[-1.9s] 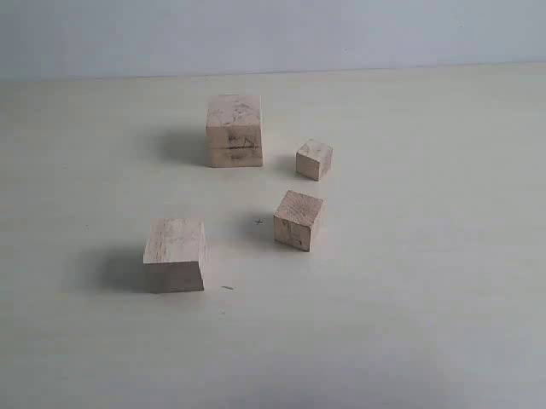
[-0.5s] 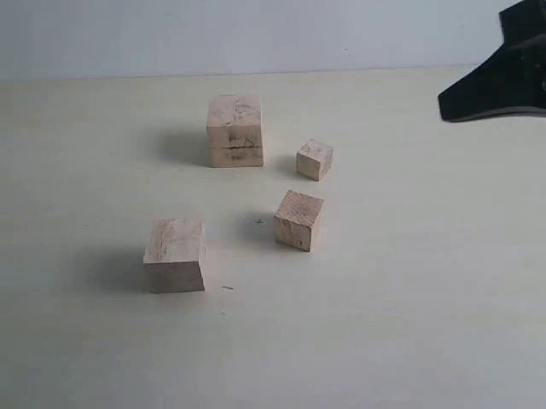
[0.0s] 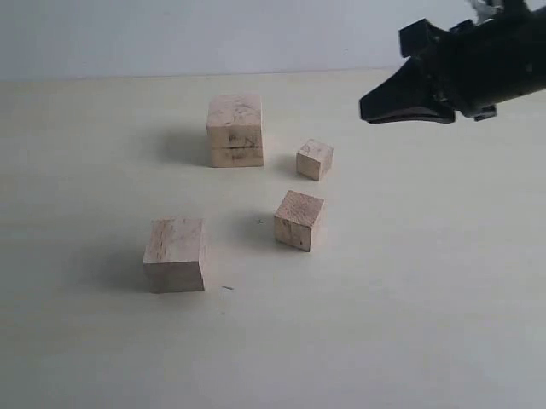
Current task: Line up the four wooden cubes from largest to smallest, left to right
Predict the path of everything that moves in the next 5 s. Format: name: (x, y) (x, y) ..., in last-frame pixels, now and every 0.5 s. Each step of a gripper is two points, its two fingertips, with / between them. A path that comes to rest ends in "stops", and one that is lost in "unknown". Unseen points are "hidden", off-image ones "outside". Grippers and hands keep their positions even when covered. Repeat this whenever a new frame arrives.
largest wooden cube: (235, 130) (235, 130) (235, 130) (235, 130) (235, 131) (237, 131) (238, 131) (238, 132) (237, 133) (236, 127) (103, 159)
robot's right gripper: (354, 109)/(359, 111) (225, 99)/(273, 103) (174, 69)/(227, 98) (175, 80)/(246, 88) (192, 80)/(258, 83) (199, 100)/(262, 99) (201, 99)/(264, 97) (207, 97)/(271, 96) (208, 121)/(270, 122) (205, 113)/(259, 109) (80, 169)/(120, 130)

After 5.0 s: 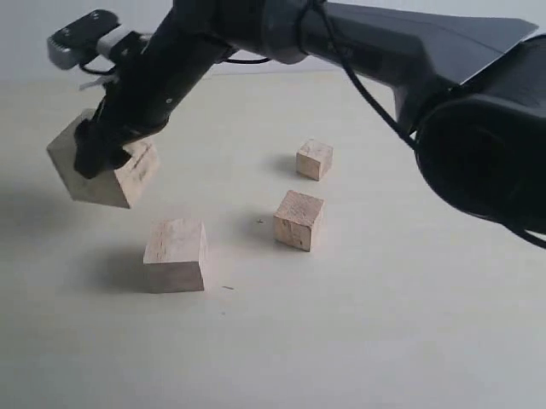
largest wooden cube: (103, 159) (101, 200) (105, 219) (125, 207) (143, 198) stops
robot's right gripper: (80, 169)/(120, 130) (96, 220)/(102, 167) (105, 239)/(113, 189) (120, 231)/(131, 183) (149, 212)/(159, 168) (145, 214)/(155, 170) (133, 202)/(146, 155) (149, 141)/(194, 107) (183, 169)/(228, 136) (187, 236)/(231, 194) (157, 276)/(197, 220)

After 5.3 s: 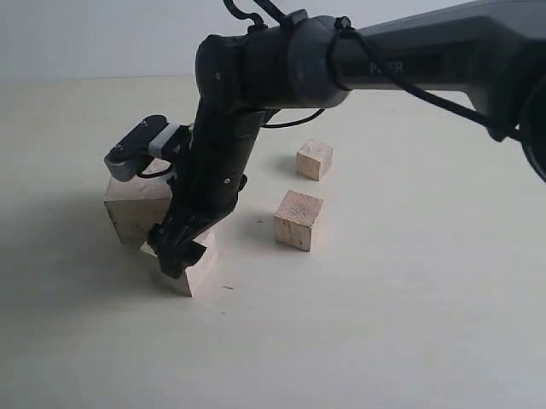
second-largest wooden cube: (180, 253) (207, 223) (234, 193) (226, 193) (211, 198) (204, 197) (205, 198) (207, 200) (207, 200) (205, 201) (196, 202)
robot's right gripper: (169, 274)/(207, 218) (184, 285)/(213, 243) (252, 194)/(255, 154) (232, 210)/(231, 172) (224, 220)/(224, 183) (219, 220)/(218, 183) (218, 221)/(218, 182) (215, 208)/(224, 164) (244, 182)/(256, 143) (242, 211)/(256, 175) (237, 213)/(253, 178)

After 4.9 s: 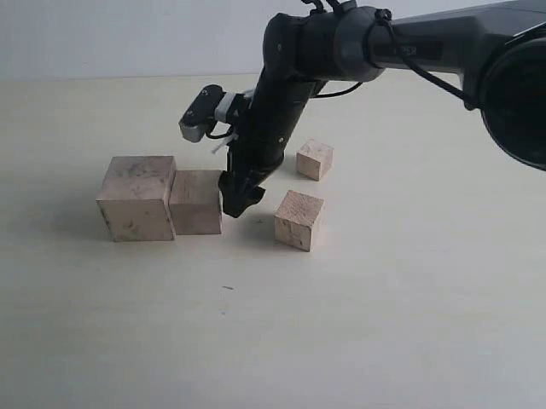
second-smallest wooden cube: (299, 220) (299, 220) (299, 220) (299, 220) (299, 220) (299, 220) (289, 216) (260, 194) (244, 203) stops
robot's right gripper: (231, 213)/(248, 179) (245, 184)/(264, 149) (262, 159)/(294, 127) (289, 211)/(319, 176) (291, 227)/(311, 188) (292, 245)/(311, 207) (288, 233)/(303, 202) (264, 213)/(268, 180) (250, 222)/(248, 190) (248, 221)/(247, 188) (245, 225)/(246, 180)

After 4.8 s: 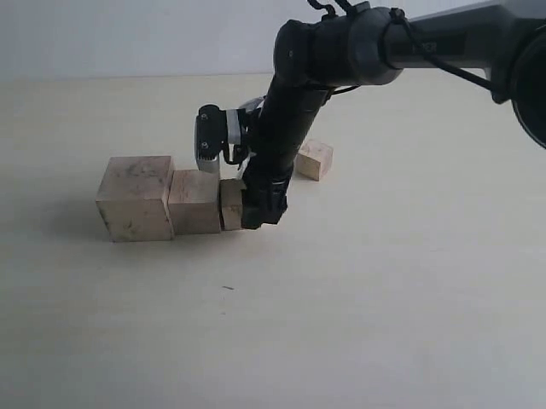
smallest wooden cube: (314, 159) (314, 159) (314, 159) (314, 159) (314, 159) (314, 159) (314, 159) (314, 159) (311, 168) (297, 187) (287, 198)
robot's right gripper: (248, 226)/(247, 186) (252, 217)/(256, 173) (274, 207)/(283, 165) (263, 213)/(276, 173) (278, 191)/(289, 149) (327, 132)/(358, 99) (305, 152)/(339, 130) (309, 175)/(337, 152) (318, 183)/(336, 166) (310, 218)/(313, 199) (306, 211)/(302, 188)

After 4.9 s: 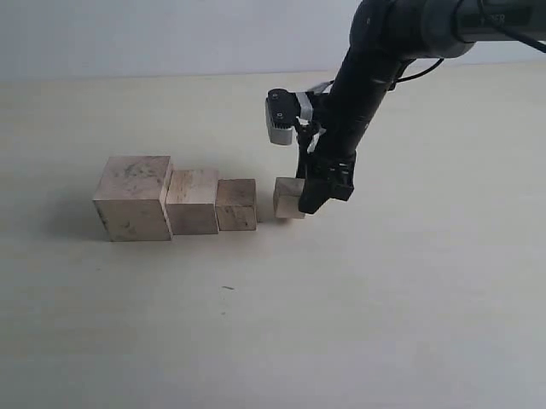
smallest wooden cube: (289, 198) (277, 199) (278, 200) (275, 200) (272, 202) (271, 204) stops
robot's right gripper: (307, 212)/(302, 190) (294, 212)/(291, 188) (295, 216)/(292, 192) (287, 216)/(285, 193) (289, 228)/(287, 198) (287, 225)/(287, 192) (278, 215)/(279, 184) (271, 214)/(272, 183) (271, 218)/(271, 187) (286, 186)/(287, 154) (305, 204)/(311, 173)

